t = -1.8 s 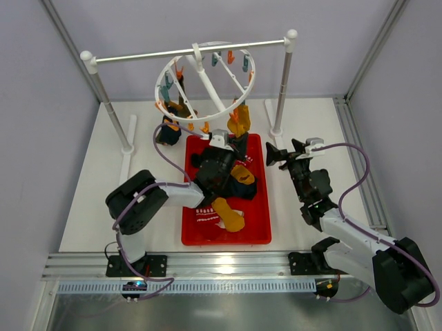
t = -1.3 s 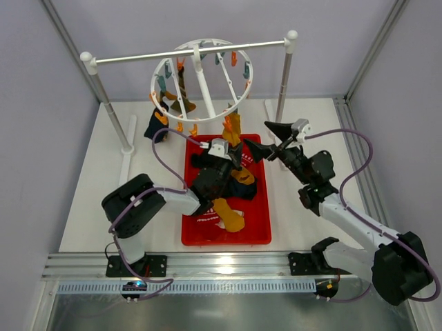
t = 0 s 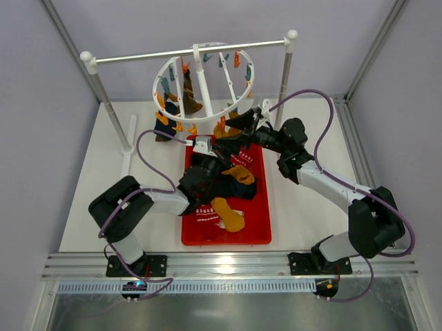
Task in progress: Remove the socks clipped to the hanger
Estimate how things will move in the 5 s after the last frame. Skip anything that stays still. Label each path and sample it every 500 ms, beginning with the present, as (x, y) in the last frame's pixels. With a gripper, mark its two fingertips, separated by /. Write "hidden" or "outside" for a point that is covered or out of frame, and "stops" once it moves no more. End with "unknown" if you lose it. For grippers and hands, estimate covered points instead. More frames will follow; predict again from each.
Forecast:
mustard yellow sock: (222, 135) (219, 138) (215, 141) (216, 152) (220, 168) (226, 180) (227, 185) stops
mustard yellow sock: (235, 127) (232, 129) (234, 125) (240, 114) (248, 102) (248, 104) (246, 111) (245, 113) (247, 109) stops
navy blue sock: (164, 123) (162, 121) (163, 125) (168, 133) (176, 141) (174, 141) (170, 139) (170, 138) (172, 139) stops
olive striped sock: (168, 114) (167, 114) (169, 114) (170, 118) (170, 126) stops
olive striped sock: (189, 97) (190, 98) (190, 98) (186, 101) (181, 106) stops
robot's left gripper: (232, 139)/(232, 139) (232, 140)/(232, 140) (230, 140)/(230, 140) (232, 151)/(233, 151) (228, 173)/(230, 175) (214, 171)/(235, 181) (193, 167)/(216, 173) (230, 155)/(254, 164) (242, 133)/(269, 135) (238, 118)/(264, 116) (244, 113)/(248, 113)
robot's right gripper: (215, 140)/(223, 123) (216, 129)/(217, 127) (217, 124)/(220, 120) (228, 148)/(245, 128) (248, 149)/(271, 136) (252, 150)/(275, 138) (255, 151)/(279, 139) (268, 147)/(293, 140) (282, 151)/(308, 146) (289, 159)/(315, 152) (287, 163)/(313, 154)

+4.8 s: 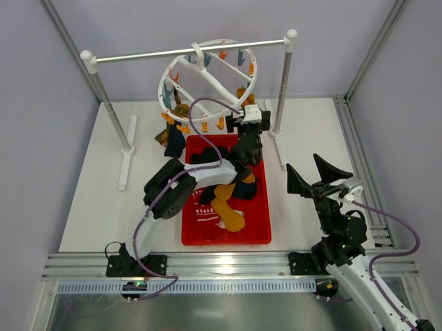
mustard yellow sock: (247, 104) (245, 112) (242, 126) (227, 130) (226, 133) (227, 133) (228, 135) (229, 135) (226, 136) hidden hidden
navy blue sock: (175, 141) (173, 139) (163, 128) (159, 124) (164, 124) (159, 123) (166, 128) (166, 125) (162, 122) stops
olive striped sock: (171, 127) (170, 123) (172, 116) (170, 119) stops
olive striped sock: (180, 107) (179, 103) (188, 101) (189, 101) (190, 101) stops
robot's left gripper: (235, 113)/(259, 110) (245, 120)/(245, 120) (240, 131)/(240, 131) (228, 137)/(228, 137) (223, 140)/(223, 140) (227, 141)/(227, 141) (231, 143)/(231, 143) stops
robot's right gripper: (288, 163)/(313, 153) (287, 164)/(312, 154) (268, 162)/(291, 149) (253, 130)/(276, 111) (232, 111)/(256, 96) (231, 111)/(254, 96) (223, 120)/(245, 104) (217, 112)/(243, 98) (214, 114)/(240, 103) (216, 110)/(236, 102) (223, 105)/(229, 103)

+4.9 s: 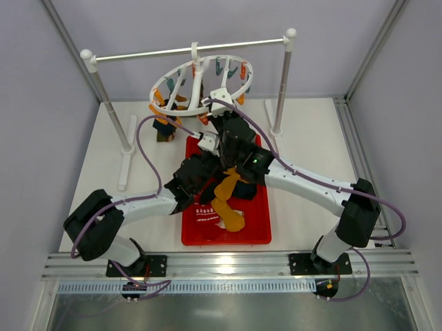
white round clip hanger: (202, 85) (203, 87) (207, 83) (207, 83) (208, 83) (208, 83) stops
mustard yellow sock: hidden hidden (221, 166) (221, 172) (220, 178) stops
navy blue sock: (164, 122) (163, 124) (173, 140) (172, 139) (170, 137) (171, 137) (173, 138) (175, 139) (177, 139) (177, 139) (204, 142)
olive striped sock: (193, 101) (191, 101) (189, 101) (186, 102) (184, 102) (182, 103) (182, 104) (181, 105) (181, 105) (181, 105) (182, 110)
robot's left gripper: (232, 144)/(232, 144) (234, 155)/(234, 155) (226, 170)/(226, 170) (228, 183)/(228, 183) (213, 187)/(234, 199) (187, 182)/(212, 187) (161, 171)/(185, 167) (154, 157)/(177, 150) (168, 146)/(179, 144) (176, 142)/(176, 142) (215, 147)/(215, 147)
robot's right gripper: (223, 105)/(229, 103) (227, 106)/(233, 104) (228, 120)/(258, 112) (259, 130)/(291, 126) (271, 131)/(303, 130) (273, 129)/(305, 129) (280, 128)/(312, 129) stops

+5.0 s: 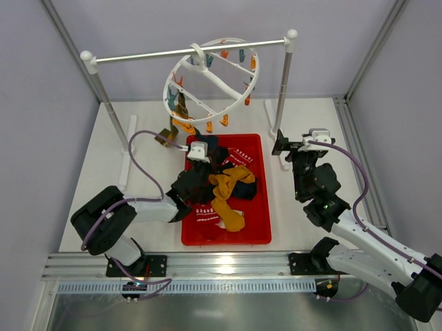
navy blue sock: (206, 142) (236, 141) (251, 139) (240, 147) (225, 152) (220, 153) (222, 154) (223, 154) (225, 153) stops
olive striped sock: (171, 128) (175, 132) (186, 143) (186, 147) stops
olive striped sock: (182, 110) (179, 116) (176, 129) (173, 137) stops
robot's left gripper: (215, 147)/(215, 147) (250, 144)/(250, 144) (275, 143)/(275, 143) (252, 162)/(252, 162) (231, 157)/(231, 157) (225, 155)/(225, 155) (226, 152)/(226, 152) (228, 154)/(228, 154) (232, 157)/(232, 157) (234, 160)/(234, 160) (218, 155)/(240, 164)
robot's right gripper: (280, 129)/(311, 129) (280, 130)/(311, 130) (282, 130)/(313, 131) (272, 131)/(302, 128) (248, 121)/(276, 112) (247, 119)/(272, 105) (243, 160)/(260, 144) (231, 172)/(246, 150) (227, 170)/(237, 155) (233, 167)/(234, 166) (239, 166)/(240, 165)

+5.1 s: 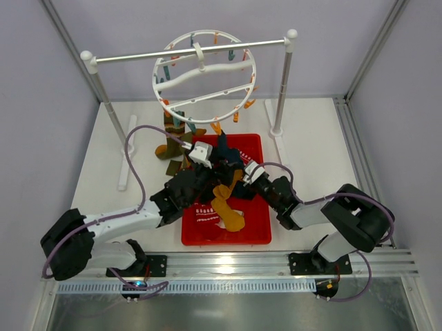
navy blue sock: (229, 152) (231, 154) (231, 154) (232, 150) (232, 163) (240, 166) (246, 170) (239, 168) (235, 172) (233, 174) (233, 175)
robot's left gripper: (213, 154)/(236, 162) (200, 139)/(225, 145) (204, 131)/(227, 135) (213, 121)/(227, 123) (219, 122)/(221, 123) (204, 130)/(226, 134) (188, 145)/(211, 152) (177, 148)/(201, 151) (173, 147)/(197, 149) (165, 149)/(190, 150) (163, 149)/(188, 149)
robot's right gripper: (240, 165)/(241, 164) (242, 166)/(243, 165) (242, 166)/(243, 165) (242, 166)/(243, 165) (242, 166)/(243, 165) (248, 164)/(249, 163) (254, 161)/(256, 160) (241, 170)/(244, 167) (233, 181)/(254, 163) (202, 186)/(217, 166) (187, 171)/(203, 153)

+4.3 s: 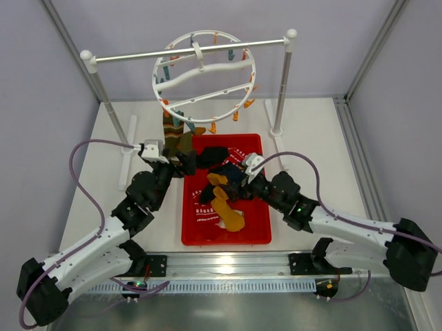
olive striped sock: (184, 149) (184, 149) (184, 149) (188, 152) (199, 156) (212, 158) (216, 159) (220, 161) (221, 165) (220, 168) (222, 169)
robot's left gripper: (170, 148)/(194, 149) (163, 149)/(188, 149) (162, 150)/(186, 150) (161, 150)/(186, 150) (167, 149)/(191, 151) (187, 146)/(209, 151) (203, 126)/(224, 128) (205, 123)/(226, 122) (218, 120)/(218, 120) (216, 121)/(219, 121) (199, 127)/(222, 126)
robot's right gripper: (220, 184)/(237, 164) (193, 180)/(208, 160) (185, 167)/(201, 152) (189, 157)/(190, 156) (207, 162)/(208, 162) (231, 160)/(232, 160) (235, 163)/(236, 162) (235, 164)/(236, 163) (234, 164)/(235, 164) (237, 162)/(238, 161) (258, 150)/(260, 149)

